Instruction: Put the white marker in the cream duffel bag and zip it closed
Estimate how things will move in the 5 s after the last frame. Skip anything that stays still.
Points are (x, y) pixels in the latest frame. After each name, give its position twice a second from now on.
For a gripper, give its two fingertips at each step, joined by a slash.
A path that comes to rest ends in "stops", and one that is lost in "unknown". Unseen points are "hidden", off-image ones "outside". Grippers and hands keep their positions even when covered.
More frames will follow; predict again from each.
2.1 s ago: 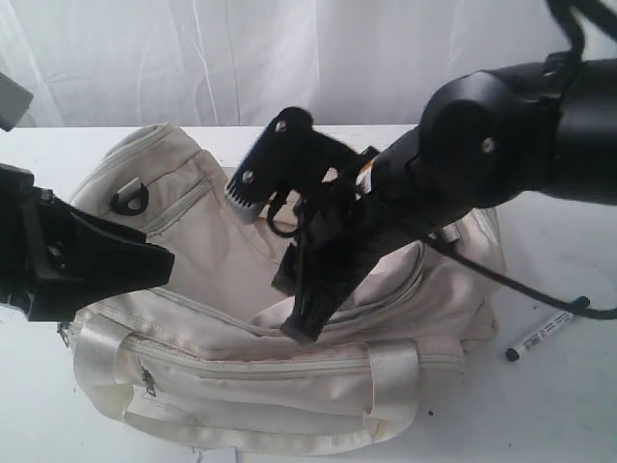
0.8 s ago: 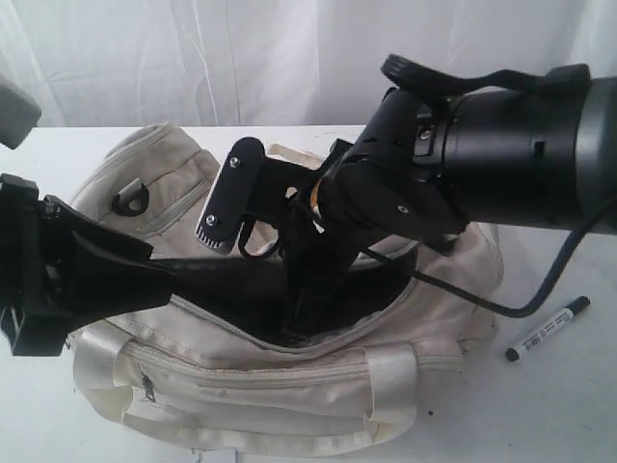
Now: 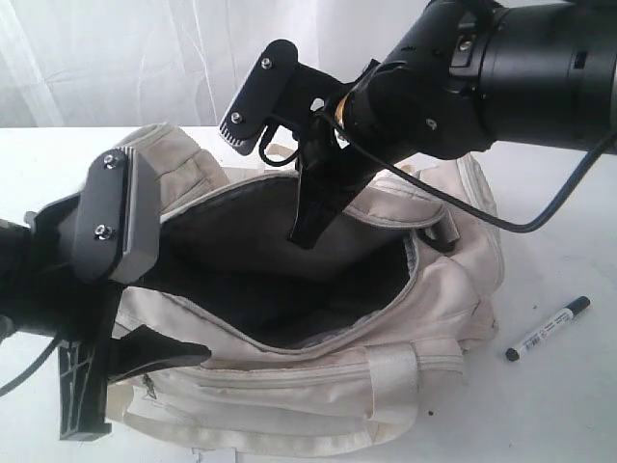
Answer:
cream duffel bag: (284, 294) (284, 294) (285, 293) (288, 291) (288, 295) (289, 295) (290, 295) (291, 294) (291, 292) (299, 283) (303, 275)
robot's left gripper: (136, 202)/(163, 266) (152, 214)/(179, 271) (165, 240)/(169, 247) (173, 261)/(177, 268) (175, 269)/(179, 276) (173, 260)/(176, 267) (173, 256)/(177, 263) stops
robot's right gripper: (311, 175)/(311, 174) (306, 170)/(306, 169) (312, 157)/(312, 157) (331, 100)/(331, 100) (344, 77)/(344, 77) (341, 126)/(357, 105) (317, 224)/(339, 184) (290, 233)/(308, 193) (281, 168)/(282, 167) (318, 113)/(319, 111) (336, 83)/(337, 82)

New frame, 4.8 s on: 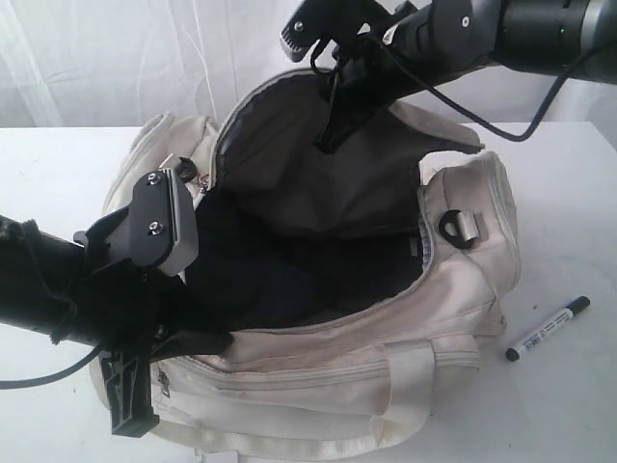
cream duffel bag: (303, 278) (304, 272) (300, 283) (297, 289) (295, 296) (295, 296) (295, 296) (297, 296) stops
white marker: (548, 329) (548, 329) (548, 329) (548, 329) (548, 329) (548, 329) (548, 329) (548, 329) (548, 329) (549, 333) (581, 189)
robot's right gripper: (332, 95)/(333, 94) (343, 77)/(344, 75) (339, 122)/(354, 103) (353, 106)/(383, 76) (426, 126)/(462, 100) (559, 214)/(612, 229) (573, 295)/outside (553, 307)/(594, 339) (538, 297)/(578, 325) (545, 317)/(565, 330) (590, 191)/(607, 197)

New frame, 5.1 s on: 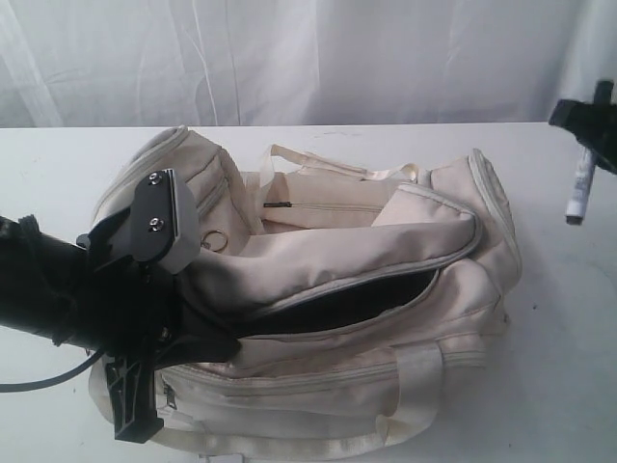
white marker: (589, 152) (377, 135) (273, 203) (261, 253) hidden hidden hidden hidden hidden hidden hidden
robot's right gripper: (586, 132)/(603, 137) (360, 119)/(376, 115) (262, 202)/(276, 192) (246, 255)/(259, 241) (277, 303)/(288, 288) (309, 314)/(319, 300) (287, 344)/(296, 328) (302, 358)/(312, 344) (301, 390)/(311, 374) (293, 364)/(318, 323) (274, 297)/(307, 254)

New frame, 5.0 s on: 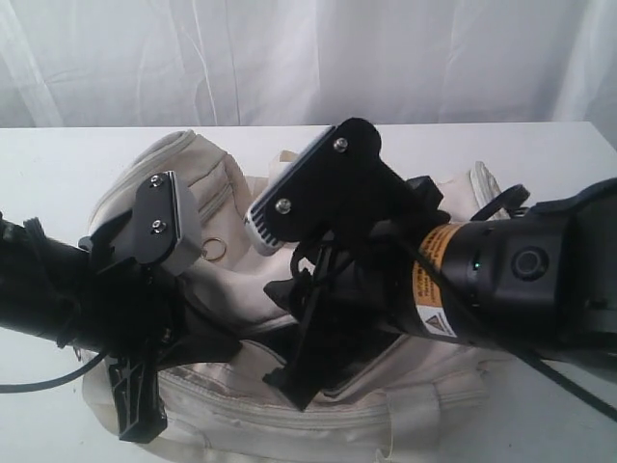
robot's left gripper: (185, 264)/(188, 271) (168, 200)/(188, 228) (63, 68)/(125, 98) (7, 59)/(78, 75) outside/(59, 99) (38, 130)/(53, 132) (40, 133)/(53, 134) (39, 135)/(53, 136) (47, 137)/(60, 139) (54, 140)/(67, 142) (55, 141)/(68, 142)
robot's right gripper: (274, 297)/(307, 254) (254, 292)/(286, 252) (249, 291)/(281, 253) (250, 237)/(281, 212) (246, 231)/(278, 207) (261, 229)/(293, 206) (285, 207)/(319, 190) (297, 193)/(330, 184) (282, 167)/(310, 177) (216, 218)/(240, 227) (212, 252)/(237, 258)

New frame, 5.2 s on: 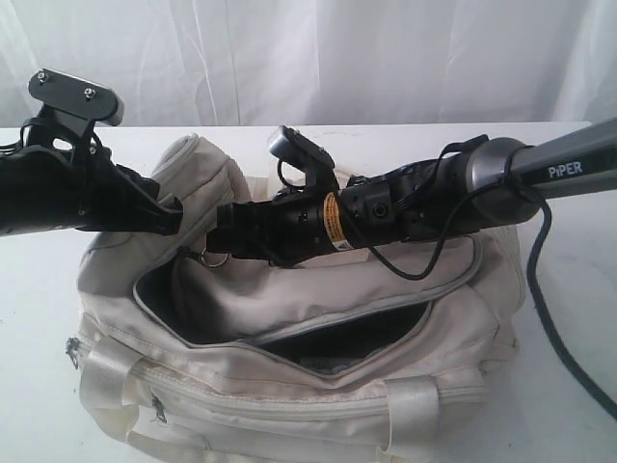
robot's right gripper: (208, 243)/(232, 249) (214, 260)/(237, 265) (204, 246)/(227, 251) (200, 249)/(211, 252) (176, 254)/(178, 255) (171, 246)/(173, 246) (181, 248)/(182, 248) (180, 251)/(181, 251) (142, 296)/(144, 295) (129, 319)/(130, 319) (140, 350)/(141, 350)

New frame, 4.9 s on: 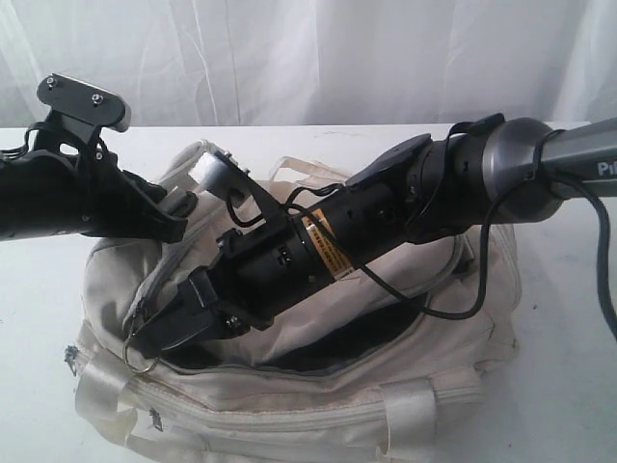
robot's left gripper: (61, 144)/(73, 146) (60, 144)/(73, 146) (57, 151)/(106, 155) (50, 136)/(100, 139) (59, 184)/(107, 189) (65, 169)/(112, 174) (76, 185)/(127, 192) (97, 200)/(105, 201) (74, 157)/(82, 158) (69, 153)/(77, 154) (62, 148)/(71, 149)
robot's right gripper: (140, 349)/(142, 349) (132, 343)/(134, 343) (133, 345)/(135, 344) (133, 345)/(135, 344) (133, 345)/(135, 344) (133, 345)/(135, 344) (133, 345)/(135, 344) (140, 342)/(142, 342) (127, 341)/(129, 340) (149, 325)/(150, 324) (211, 278)/(212, 278)

